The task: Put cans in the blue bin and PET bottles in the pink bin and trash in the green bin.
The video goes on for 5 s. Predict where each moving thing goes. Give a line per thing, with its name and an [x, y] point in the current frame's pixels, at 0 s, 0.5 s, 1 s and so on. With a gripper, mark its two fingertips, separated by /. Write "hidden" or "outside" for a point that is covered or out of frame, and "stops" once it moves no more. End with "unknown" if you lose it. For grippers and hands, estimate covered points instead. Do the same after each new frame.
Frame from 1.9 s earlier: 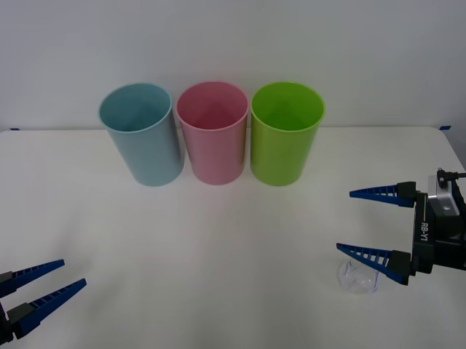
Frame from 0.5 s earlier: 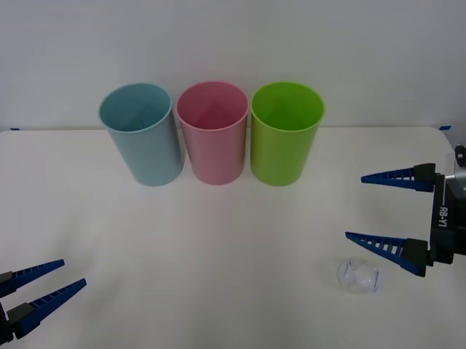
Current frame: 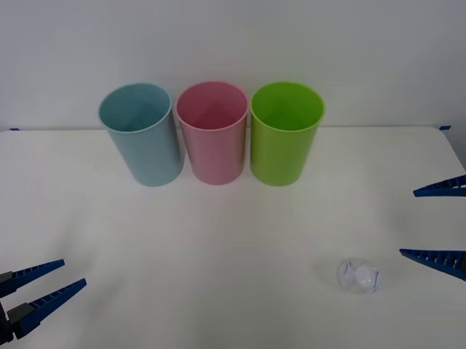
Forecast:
robot's right gripper: [403, 250]/[414, 197] [422, 267]/[430, 213] [421, 282]/[428, 228] [413, 295]/[418, 243] [387, 300]/[394, 251] [372, 297]/[383, 250] [357, 294]/[368, 251] [358, 300]/[368, 257] [351, 299]/[362, 257] [348, 299]/[359, 257] [349, 297]/[359, 260]

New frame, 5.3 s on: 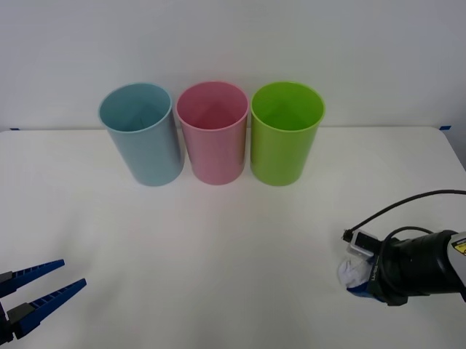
crumpled white paper ball: [358, 275] [355, 258] [352, 240] [367, 214] [376, 165] [339, 102] [310, 77] [301, 77] [297, 82] [294, 86] [290, 93]
robot's right gripper: [351, 285]/[355, 269] [352, 281]/[354, 272] [339, 254]/[342, 246] [356, 233]/[358, 225] [365, 172]/[368, 164] [326, 105]/[331, 99] [297, 79]/[303, 74] [282, 73]/[288, 69] [288, 80]/[294, 75] [283, 90]/[290, 85] [280, 97]/[286, 92]

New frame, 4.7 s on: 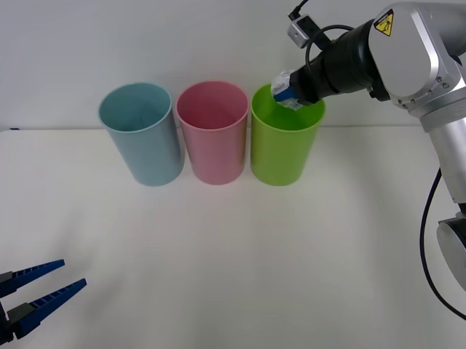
crumpled white paper ball: [291, 89] [290, 95] [290, 96] [289, 95] [287, 100] hidden hidden hidden hidden hidden hidden
robot's right gripper: [281, 93]/[287, 89] [280, 99]/[287, 94] [280, 100]/[286, 95] [280, 100]/[286, 95] [267, 108]/[297, 84] [267, 106]/[297, 81] [285, 87]/[317, 61] [332, 134]/[362, 100] [361, 190]/[391, 153] [362, 232]/[390, 195] [364, 273]/[385, 230]

